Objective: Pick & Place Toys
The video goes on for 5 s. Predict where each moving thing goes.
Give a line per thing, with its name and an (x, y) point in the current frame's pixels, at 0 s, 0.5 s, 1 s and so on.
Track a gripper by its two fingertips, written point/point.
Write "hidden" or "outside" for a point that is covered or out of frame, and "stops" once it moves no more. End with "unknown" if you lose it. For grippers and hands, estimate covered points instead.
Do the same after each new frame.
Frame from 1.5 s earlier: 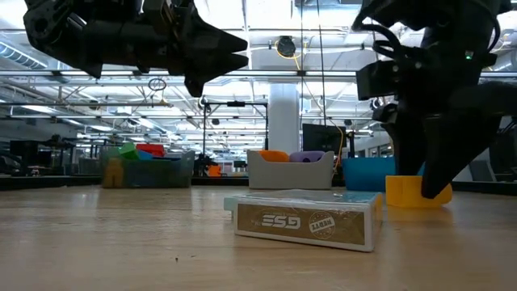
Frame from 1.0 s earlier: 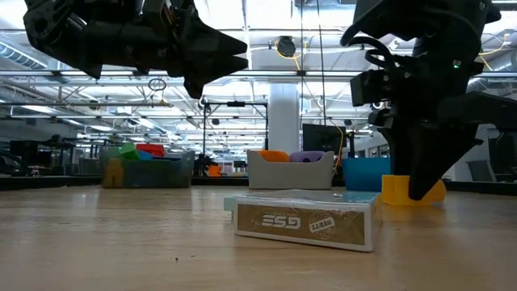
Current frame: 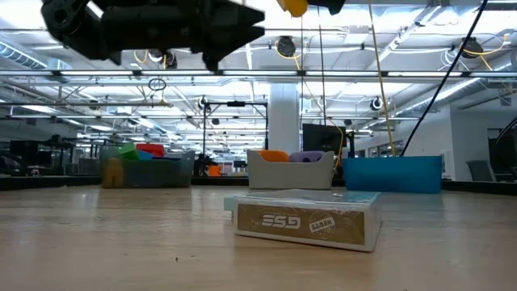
yellow toy block: (294, 2) hidden hidden hidden (279, 6) (278, 6) (258, 10) (206, 51) (148, 105) (117, 131) (123, 148)
robot's left gripper: (265, 29)/(265, 15) (289, 25)/(292, 11) (290, 17)/(292, 8) (290, 19)/(292, 10) (289, 12)/(291, 2) (290, 11)/(291, 0) (280, 18)/(284, 9) (213, 69)/(217, 68) (133, 121)/(140, 123) (110, 142)/(118, 144) (115, 160)/(124, 162)
robot's right gripper: outside outside/(266, 5) outside outside/(263, 0) outside/(264, 1) outside outside outside/(298, 8) (313, 27)/(309, 45) stops

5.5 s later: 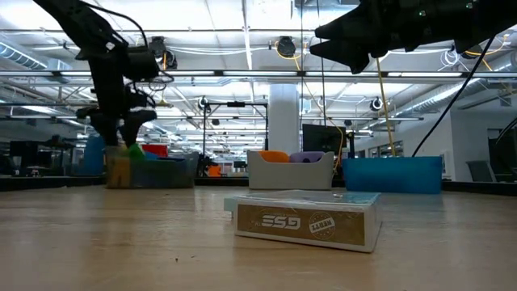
playing card box: (308, 219) (308, 219) (308, 219) (307, 219) (310, 215) (334, 192) (334, 192) (334, 192) (334, 192) (333, 192) (339, 188)
flat mint toy block: (257, 203) (257, 203) (257, 203) (257, 203) (253, 203) (233, 202) stops
robot's left gripper: (118, 149)/(133, 151) (171, 99)/(180, 90) (226, 70)/(226, 53) (247, 63)/(242, 43) (247, 65)/(243, 45) (247, 65)/(243, 46) (247, 65)/(243, 47) stops
robot's right gripper: (314, 33)/(310, 49) (314, 33)/(310, 49) (323, 80)/(308, 92) (369, 133)/(316, 137) (369, 217)/(323, 206) (349, 173)/(332, 162) (329, 139)/(312, 137) (330, 138)/(309, 141) (333, 179)/(307, 173) (336, 203)/(312, 191) (338, 191)/(321, 182)

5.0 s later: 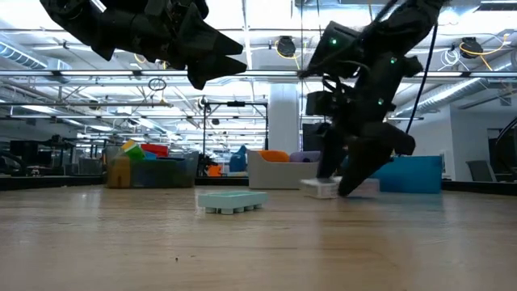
playing card box: (339, 188) (358, 130) hidden hidden hidden hidden hidden hidden hidden hidden hidden
flat mint toy block: (233, 202) (233, 202) (233, 202) (233, 202) (233, 202) (233, 202) (233, 202) (230, 202) (215, 201) (202, 200) (175, 191)
robot's left gripper: (246, 67)/(242, 50) (246, 68)/(242, 50) (246, 68)/(242, 50) (246, 68)/(242, 50) (246, 68)/(242, 50) (241, 75)/(236, 56) (262, 138)/(272, 124) (251, 160)/(275, 152) (229, 200)/(254, 200) (200, 206)/(218, 213) (196, 191)/(206, 196)
robot's right gripper: (338, 191)/(321, 182) (352, 132)/(349, 124) (371, 146)/(376, 141) (375, 161)/(382, 154) (366, 147)/(374, 142) (332, 109)/(331, 116) (326, 114)/(315, 114) (340, 132)/(327, 131) stops

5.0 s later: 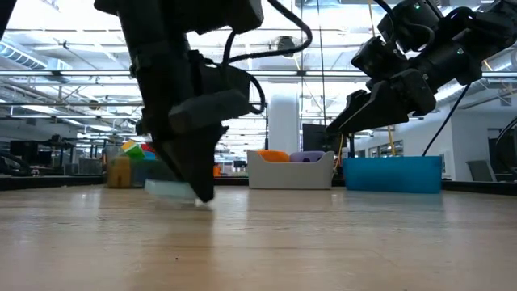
flat mint toy block: (175, 191) (175, 105) (164, 105) (166, 138) (169, 150) (173, 156) stops
robot's left gripper: (196, 191)/(206, 196) (183, 97)/(191, 99) (174, 111)/(181, 114) (172, 144)/(178, 147) (174, 146)/(183, 149) (194, 104)/(200, 101) (167, 60)/(167, 59) (150, 68)/(150, 67) (149, 67)/(148, 65) (148, 72)/(147, 69) (145, 96)/(144, 93)
robot's right gripper: (339, 130)/(327, 131) (339, 130)/(327, 131) (337, 128)/(327, 131) (337, 128)/(327, 131) (337, 127)/(327, 131) (336, 97)/(327, 102) (365, 60)/(361, 67) (385, 50)/(381, 56) (391, 60)/(389, 62) (396, 70)/(396, 70) (398, 95)/(398, 95)

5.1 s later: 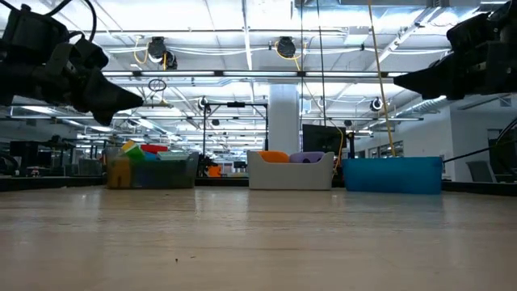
robot's right gripper: (398, 96)/(397, 96) (397, 95)/(397, 95) (397, 95)/(397, 95) (397, 95)/(397, 95) (460, 55)/(459, 55) (461, 52)/(461, 52) (399, 64)/(399, 64) stops

